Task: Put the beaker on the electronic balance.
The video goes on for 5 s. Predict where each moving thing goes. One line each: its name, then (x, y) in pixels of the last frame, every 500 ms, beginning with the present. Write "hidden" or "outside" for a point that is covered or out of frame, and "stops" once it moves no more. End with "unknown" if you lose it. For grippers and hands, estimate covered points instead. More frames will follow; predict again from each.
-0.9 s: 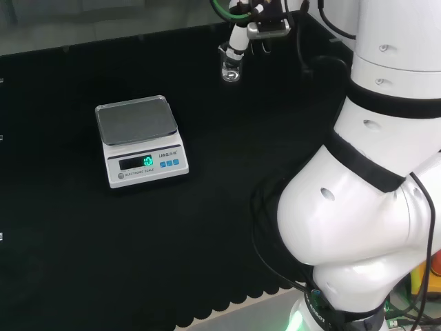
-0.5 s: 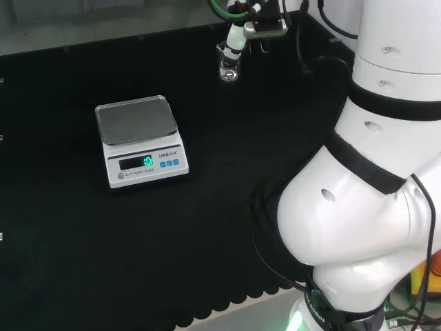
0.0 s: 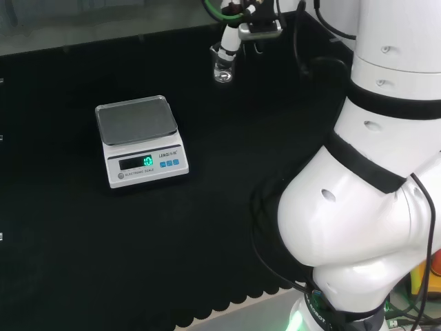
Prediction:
small clear glass beaker: (223, 63) (199, 60) (171, 65) (145, 77) (136, 92) (135, 98) (134, 104) (132, 105) (128, 108) stops
robot's hand: (225, 57) (200, 54) (171, 59) (146, 72) (137, 86) (138, 98) (135, 98) (133, 100) (128, 107) (126, 105) (110, 94)

